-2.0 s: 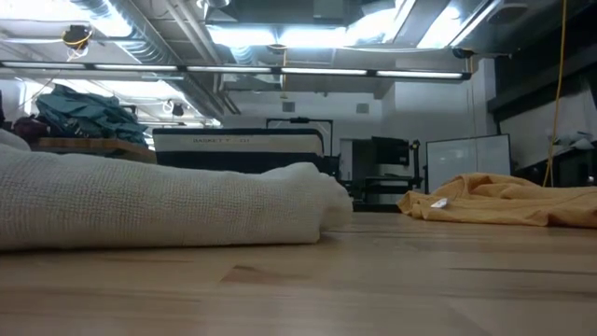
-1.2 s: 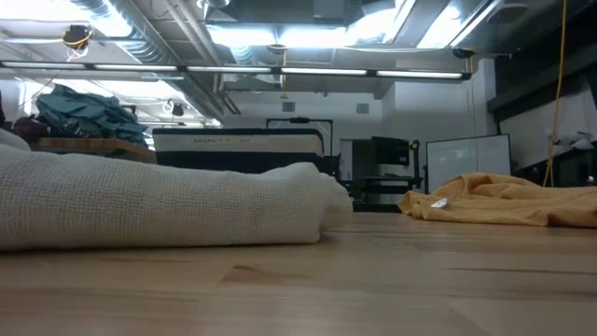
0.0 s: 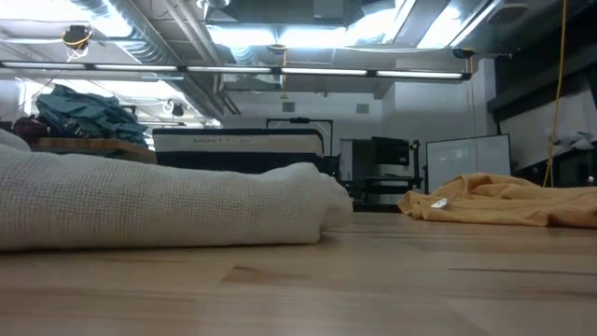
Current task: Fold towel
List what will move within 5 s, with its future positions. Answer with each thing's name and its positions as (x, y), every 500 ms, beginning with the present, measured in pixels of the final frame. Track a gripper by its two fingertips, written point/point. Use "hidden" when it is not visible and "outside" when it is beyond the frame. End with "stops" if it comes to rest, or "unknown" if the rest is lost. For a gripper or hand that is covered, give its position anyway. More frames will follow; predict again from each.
white towel: (155, 201) (155, 201) (155, 201) (155, 201) (155, 201) (156, 201) (158, 201) (171, 205) (193, 212) (210, 217) (210, 217)
left gripper: outside outside (201, 0)/(205, 20) (184, 24)/(169, 70) (168, 48)/(132, 119) (156, 106)/(117, 150) (145, 164)/(101, 181) (142, 191)/(95, 193) (146, 196)/(94, 192) (139, 192)/(81, 185) (78, 141)/(26, 154)
right gripper: outside outside (438, 0)/(411, 35) (387, 10)/(370, 43) (336, 21)/(329, 52) (336, 26)/(330, 57) (336, 32)/(330, 62) (348, 34)/(341, 66) (368, 32)/(360, 68) (392, 33)/(383, 72) (420, 43)/(415, 86)

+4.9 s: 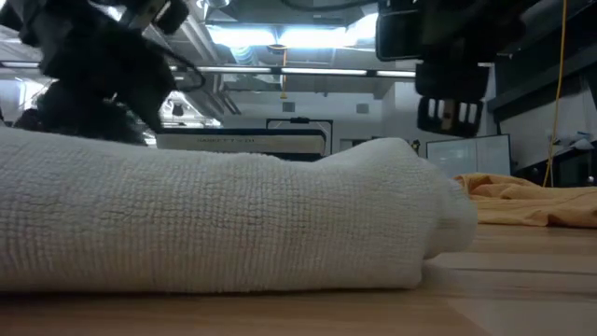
white towel: (210, 217) (210, 217) (210, 217) (210, 217) (210, 217) (211, 218) (221, 211) (231, 208) (237, 214) (240, 209) (244, 207)
left gripper: (97, 155)/(33, 159) (0, 84)/(0, 135) outside outside outside outside outside outside outside outside outside
right gripper: (423, 40)/(416, 84) (410, 55)/(410, 94) (398, 90)/(407, 127) (386, 125)/(403, 159) (369, 148)/(394, 179) (358, 155)/(386, 190) (342, 128)/(370, 170) (331, 114)/(358, 159) (331, 132)/(353, 170) (316, 108)/(338, 147) (320, 97)/(341, 136)

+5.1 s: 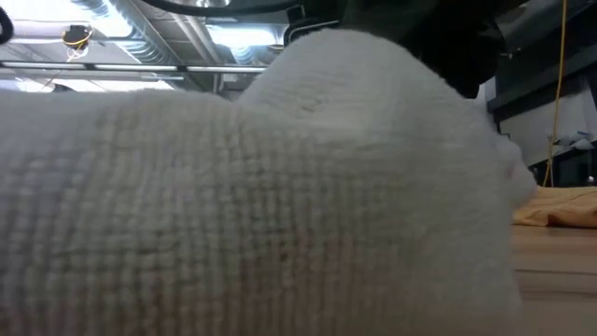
white towel: (245, 207) (247, 209) (247, 209) (236, 212) (179, 221) (124, 206) (106, 198) (103, 193) stops
right gripper: (322, 96)/(343, 135) (382, 68)/(409, 121) (486, 71)/(512, 140) (484, 190)/(561, 280) (300, 203)/(389, 305) (256, 194)/(292, 258) (250, 183)/(278, 235) (258, 163)/(292, 214) (261, 147)/(298, 199) (257, 136)/(291, 191) (264, 127)/(295, 189)

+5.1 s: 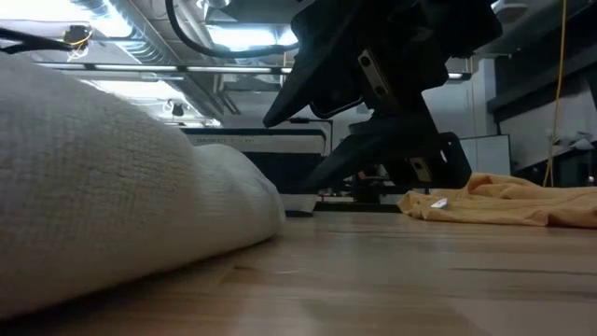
white towel: (101, 189) (101, 189) (101, 189) (102, 189) (107, 182) (104, 167) (88, 139) (76, 125) (74, 129) (76, 136) (77, 144)
right gripper: (266, 125)/(297, 189) (258, 131)/(295, 188) (250, 143)/(292, 194) (246, 171)/(285, 216) (239, 161)/(273, 207) (221, 151)/(245, 201) (185, 104)/(198, 135) (155, 64)/(166, 86) (148, 65)/(160, 84) (151, 79)/(165, 96) (155, 92)/(170, 107)

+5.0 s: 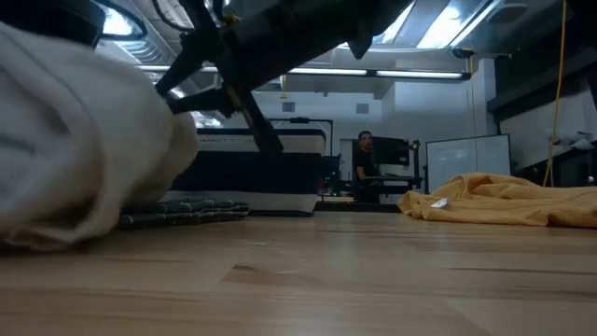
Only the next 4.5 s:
white towel: (77, 144) (81, 165) (79, 164) (78, 162) (79, 170) (78, 162) (79, 165) stops
left gripper: (19, 149)/(9, 172) (27, 167)/(11, 194) (25, 146)/(1, 190) (36, 114)/(8, 159) (54, 88)/(24, 132) (111, 1)/(109, 41) (127, 6)/(123, 42) (144, 10)/(136, 43) (145, 19)/(138, 49) (126, 78)/(107, 98)
right gripper: (155, 92)/(170, 107) (154, 109)/(176, 126) (128, 98)/(170, 133) (140, 106)/(174, 141) (146, 118)/(181, 153) (141, 105)/(169, 142) (179, 100)/(205, 135) (217, 94)/(241, 128) (200, 92)/(226, 130) (175, 124)/(210, 154)

